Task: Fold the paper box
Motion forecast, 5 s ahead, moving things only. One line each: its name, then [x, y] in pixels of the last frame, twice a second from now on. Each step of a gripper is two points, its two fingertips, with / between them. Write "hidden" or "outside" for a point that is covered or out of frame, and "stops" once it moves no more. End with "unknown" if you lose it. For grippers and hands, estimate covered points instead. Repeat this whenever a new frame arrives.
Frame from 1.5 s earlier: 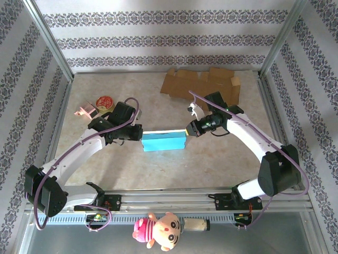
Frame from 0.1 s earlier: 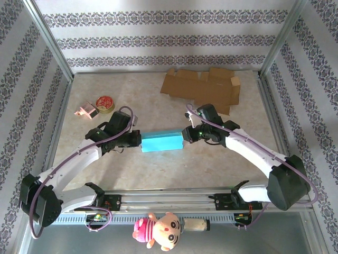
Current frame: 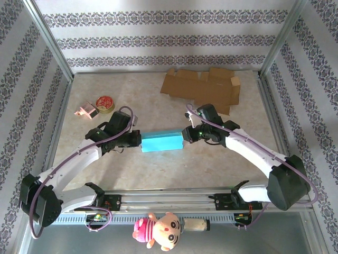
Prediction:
blue paper box: [162, 141] [161, 141] [160, 142] [159, 142] [160, 143] [162, 142] [163, 141] [164, 140] [152, 116] [146, 104] [146, 106]
robot's left gripper: [140, 140]/[140, 140] [138, 138]/[142, 138] [134, 129]/[139, 128] [136, 136]/[137, 135] [137, 137]/[138, 136] [138, 137]/[139, 137] [135, 163]/[143, 160] [145, 157]/[156, 154] [130, 115]/[138, 110] [134, 98]/[149, 94] [140, 117]/[156, 114]
robot's right gripper: [182, 135]/[184, 134] [179, 136]/[186, 133] [181, 126]/[185, 126] [181, 134]/[184, 134] [183, 133]/[190, 133] [180, 138]/[183, 139] [186, 162]/[195, 163] [182, 157]/[191, 158] [159, 112]/[167, 115] [226, 87]/[238, 99] [218, 108]/[222, 121]

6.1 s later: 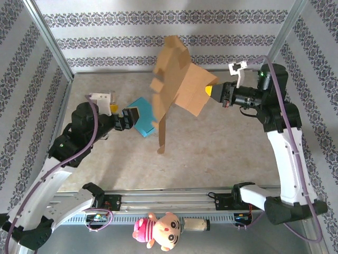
blue paper box: [144, 117] [146, 121] [151, 125] stops
brown cardboard box blank: [177, 87] [178, 120] [198, 136] [200, 135] [203, 129] [202, 126] [202, 125] [205, 126] stops
robot's left gripper: [119, 107]/[137, 109] [130, 116]/[147, 116] [150, 118]/[165, 116] [171, 118]/[172, 118] [180, 103]/[181, 103] [183, 100]/[183, 101] [171, 102]/[177, 102] [187, 103]/[191, 97] [193, 101]/[197, 92] [191, 101]/[191, 90] [194, 100]/[194, 94]
robot's right gripper: [207, 89]/[207, 89] [208, 106]/[208, 106] [218, 108]/[218, 108] [218, 108]/[221, 108] [214, 97]/[229, 85] [217, 97]/[217, 97] [220, 98]/[220, 97] [220, 98]/[220, 98] [218, 98]/[218, 98] [218, 98]/[218, 98] [216, 100]/[216, 100]

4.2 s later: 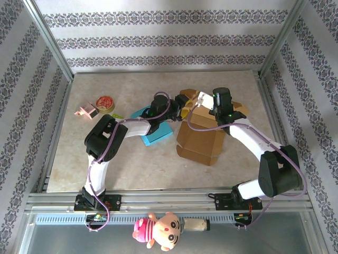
brown cardboard box blank: [205, 126] [204, 126] [207, 128] [216, 130] [221, 131] stops
robot's left gripper: [187, 110]/[190, 100] [192, 99]/[192, 89] [195, 95]/[195, 95] [205, 96]/[205, 96] [207, 98]/[207, 98] [203, 106]/[205, 99] [195, 97]/[200, 95] [207, 109]/[211, 107] [213, 104]/[215, 101] [207, 105]/[209, 103] [215, 106]/[215, 105]
robot's right gripper: [218, 98]/[218, 98] [218, 98]/[218, 98] [214, 104]/[216, 100] [216, 90]/[230, 86] [219, 102]/[228, 102] [217, 105]/[225, 106] stops

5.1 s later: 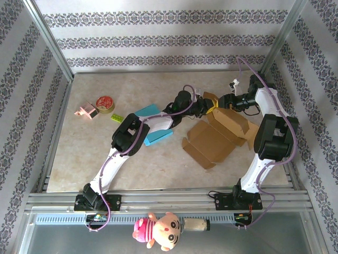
brown cardboard box blank: [220, 131] [219, 130] [220, 130] [222, 131] [224, 132] [223, 133] [223, 133] [223, 133] [214, 131] [210, 130] [210, 129]
robot's left gripper: [215, 106]/[215, 105] [197, 109]/[199, 108] [204, 114]/[210, 113] [208, 118]/[212, 118] [216, 120]/[220, 122] [196, 104]/[203, 109] [206, 99]/[211, 108] [203, 109]/[203, 109] [192, 103]/[192, 103] [191, 104]/[191, 104] [194, 103]/[194, 103]
robot's right gripper: [217, 106]/[224, 108] [217, 106]/[224, 108] [218, 105]/[224, 107] [218, 106]/[224, 107] [219, 106]/[225, 108] [219, 106]/[225, 108] [219, 106]/[225, 108] [220, 102]/[234, 102] [218, 113]/[228, 108] [215, 115]/[220, 111] [216, 112]/[222, 107]

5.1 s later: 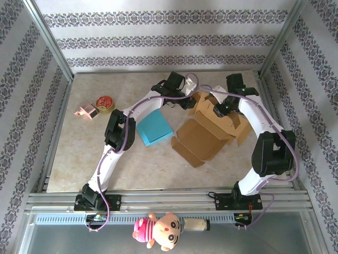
brown cardboard box blank: [211, 129] [211, 136] [210, 133] [212, 129] [212, 129] [212, 124] [211, 125] [210, 126] [211, 125] [211, 126] [211, 132]
robot's left gripper: [195, 104]/[195, 104] [196, 113]/[198, 114] [202, 113]/[205, 113] [207, 108]/[209, 108] [201, 107]/[209, 109] [188, 104]/[197, 110] [191, 95]/[198, 101] [197, 96]/[200, 100] [199, 99]/[199, 99] [202, 100]/[202, 100] [199, 110]/[199, 110]
robot's right gripper: [218, 112]/[223, 107] [220, 115]/[225, 110] [223, 113]/[228, 109] [227, 109]/[232, 105] [227, 110]/[231, 106] [229, 108]/[233, 106] [227, 109]/[231, 107] [223, 109]/[227, 107] [225, 108]/[229, 105] [226, 103]/[230, 101] [224, 107]/[228, 104]

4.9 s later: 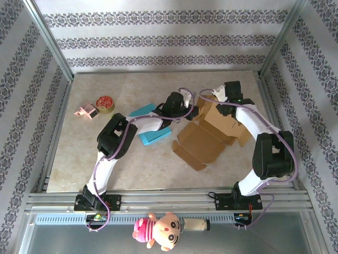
brown cardboard box blank: [212, 131] [207, 135] [206, 140] [206, 142] [207, 143] [207, 143] [207, 143] [207, 143] [202, 143] [197, 138] [197, 135]
robot's left gripper: [199, 110]/[199, 110] [198, 118]/[198, 118] [190, 123]/[190, 123] [191, 126]/[191, 126] [194, 126]/[194, 126] [186, 135]/[194, 143] [182, 114]/[188, 123] [195, 119]/[198, 127] [197, 122]/[200, 126] [195, 118]/[196, 119] [199, 112]/[199, 112]
robot's right gripper: [224, 106]/[228, 104] [219, 111]/[224, 108] [206, 125]/[218, 113] [212, 107]/[228, 103] [214, 115]/[223, 117] [210, 118]/[216, 119] [210, 118]/[217, 118] [209, 118]/[216, 119] [206, 118]/[213, 119] [205, 112]/[213, 115] [204, 114]/[212, 117]

